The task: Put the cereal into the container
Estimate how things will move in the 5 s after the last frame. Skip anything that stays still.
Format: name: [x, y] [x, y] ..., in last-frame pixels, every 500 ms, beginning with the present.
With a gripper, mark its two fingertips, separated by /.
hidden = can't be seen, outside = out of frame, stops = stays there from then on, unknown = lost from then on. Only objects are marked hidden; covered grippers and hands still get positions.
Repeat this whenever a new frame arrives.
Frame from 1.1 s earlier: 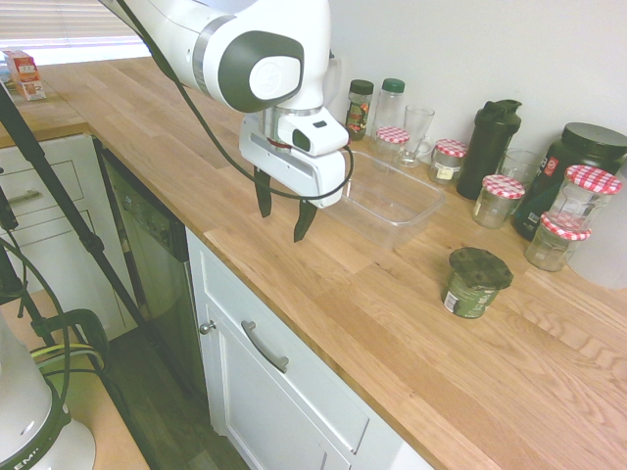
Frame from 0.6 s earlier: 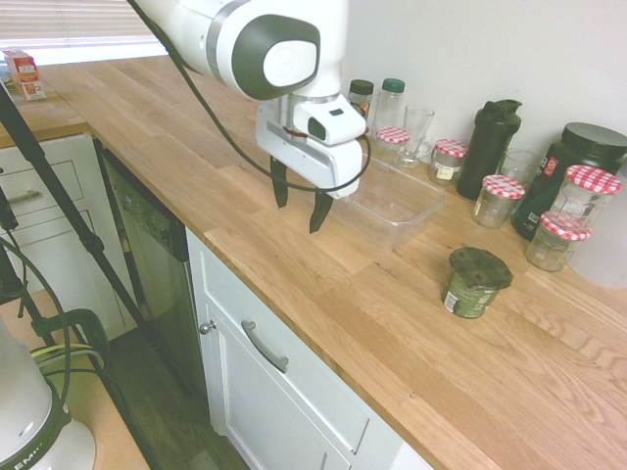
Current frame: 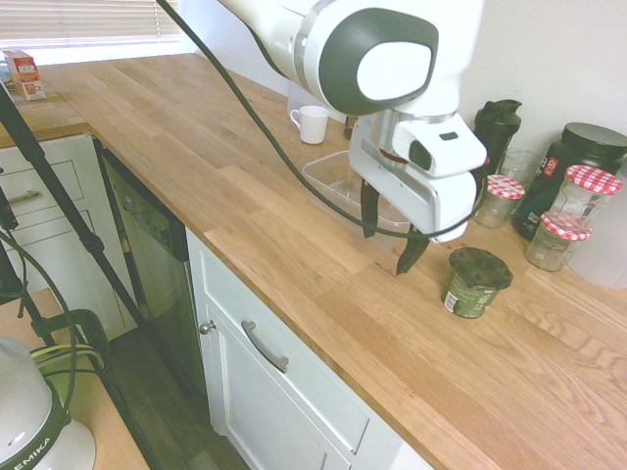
green cereal cup: [475, 283] [475, 283] [475, 283] [475, 283] [476, 280] [476, 266] [457, 150] [389, 135] [382, 167] [386, 186] [384, 185]
gripper: [405, 271]/[374, 237] [431, 305]/[402, 269] [456, 308]/[431, 273] [471, 308]/[447, 273] [475, 309]/[453, 274] [478, 298]/[458, 268] [464, 168]/[441, 147] [388, 161]/[368, 146] [388, 186]/[369, 172] [390, 203]/[373, 189] [388, 203]/[370, 188]

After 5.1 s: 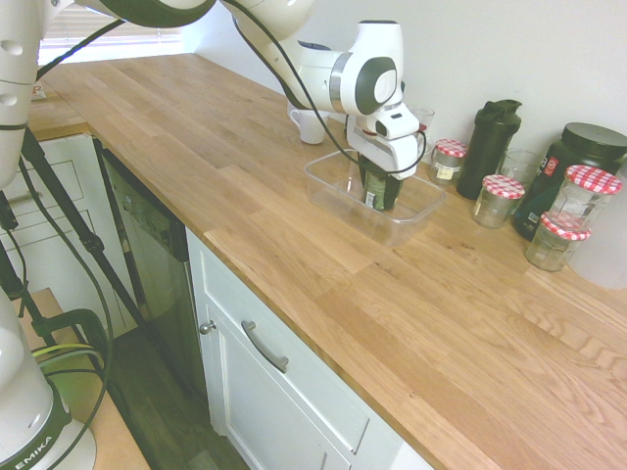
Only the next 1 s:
gripper: [388, 203]/[370, 188] [384, 199]/[362, 183] [370, 176]/[342, 159]

